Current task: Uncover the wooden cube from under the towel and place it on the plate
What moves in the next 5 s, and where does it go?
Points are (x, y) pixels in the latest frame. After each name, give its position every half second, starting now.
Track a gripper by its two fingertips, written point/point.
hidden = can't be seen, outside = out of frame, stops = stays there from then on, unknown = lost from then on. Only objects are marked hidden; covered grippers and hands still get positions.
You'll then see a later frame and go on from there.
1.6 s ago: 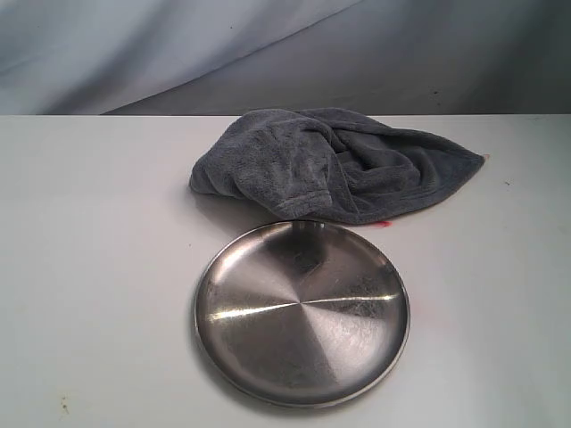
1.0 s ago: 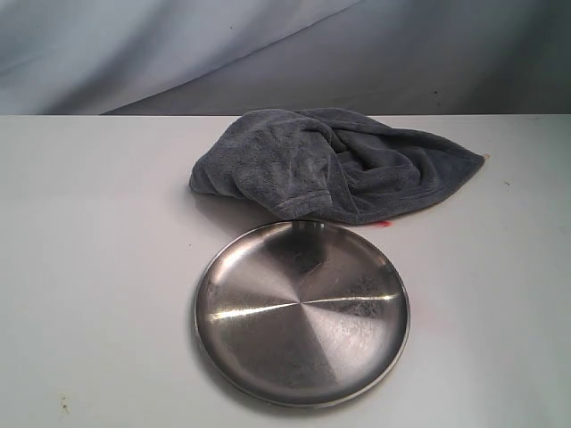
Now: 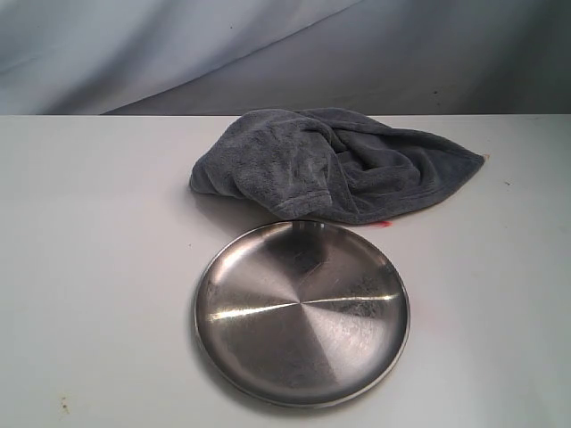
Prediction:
robot's right gripper: outside outside outside outside outside outside outside (425, 134)/(425, 134) (334, 100)/(334, 100) (244, 95)/(244, 95) (215, 219)/(215, 219)

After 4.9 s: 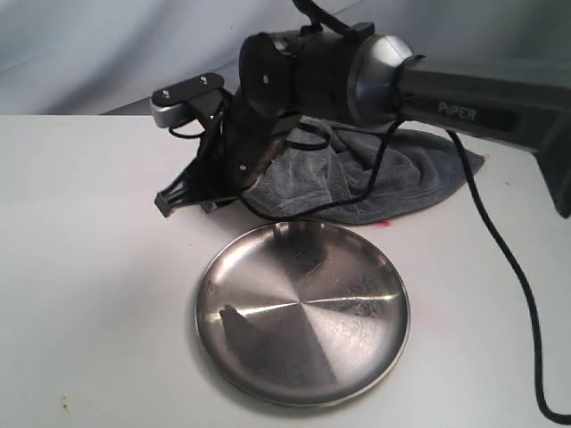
robot's right gripper: (204, 206)/(204, 206) (326, 197)/(326, 197) (386, 120)/(386, 120) (326, 74)/(326, 74) (268, 67)/(268, 67) (233, 120)/(233, 120) (205, 176)/(205, 176) (243, 188)/(243, 188) (342, 140)/(342, 140) (342, 111)/(342, 111) (315, 93)/(315, 93)

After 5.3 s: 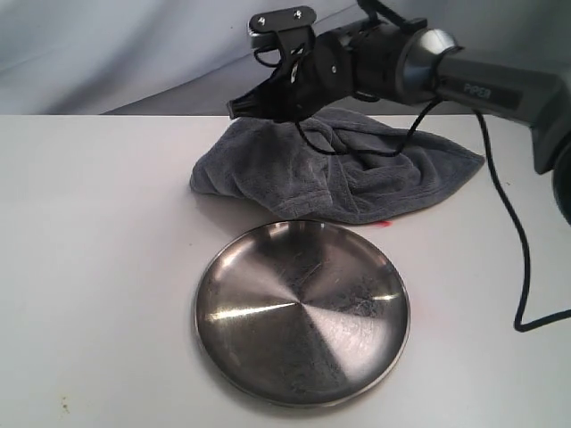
grey towel: (332, 166) (332, 167) (332, 167) (332, 167) (332, 167) (332, 165) (333, 163) (333, 165) (334, 163) (339, 124) (385, 118)
robot's right gripper: (269, 110)/(269, 110) (265, 120)/(265, 120) (261, 131)/(282, 124) (261, 144)/(292, 131) (272, 144)/(283, 140) (276, 130)/(277, 129) (284, 120)/(284, 120) (260, 147)/(295, 134) (275, 135)/(277, 135) (344, 28)/(345, 27) (413, 17)/(415, 16)

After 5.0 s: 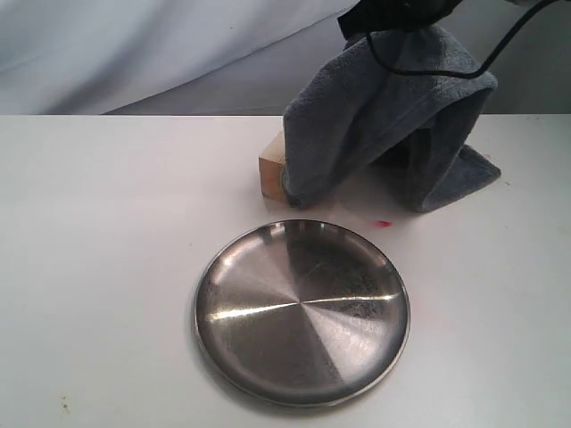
grey towel: (388, 118) (410, 164) (425, 163) (427, 164) (426, 168) (432, 173) stops
robot's right gripper: (417, 16)/(419, 16) (419, 87)/(421, 86) (481, 77)/(482, 76) (435, 93)/(438, 93) (412, 98)/(450, 89) (400, 54)/(440, 49) (292, 110)/(330, 108) (243, 139)/(280, 131) (249, 160)/(280, 153) (271, 165)/(301, 156) (278, 154)/(302, 145)

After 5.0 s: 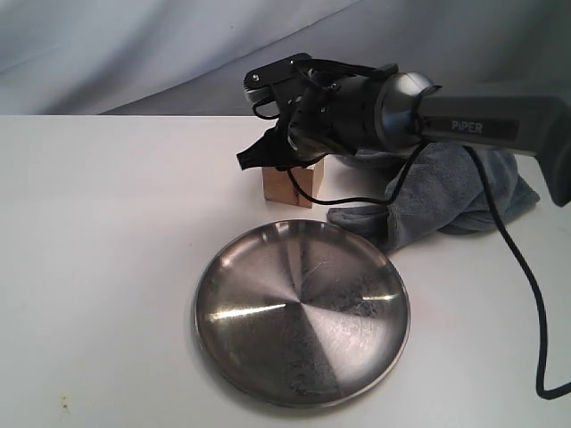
robot's right gripper: (278, 154)/(302, 145) (307, 170)/(331, 159) (263, 131)/(303, 120) (264, 120)/(313, 120) (265, 133)/(313, 133) (269, 149)/(315, 146) (260, 143)/(324, 137) (258, 154)/(322, 149) (266, 163)/(320, 158) (262, 157)/(317, 151) (257, 173)/(312, 161)

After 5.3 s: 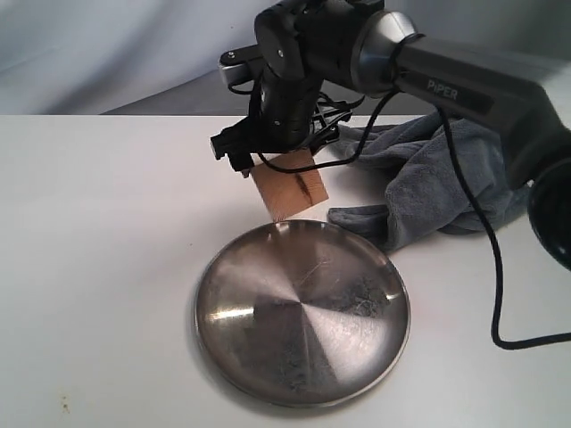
wooden cube: (287, 179) (273, 225) (276, 275) (281, 295) (280, 284) (281, 284) (280, 288) stops
robot's right gripper: (245, 171)/(303, 153) (215, 220)/(275, 188) (242, 285)/(300, 244) (252, 307)/(308, 267) (241, 279)/(300, 242) (241, 283)/(299, 245) (240, 293)/(303, 252) (240, 281)/(312, 236) (318, 118)/(336, 108) outside outside

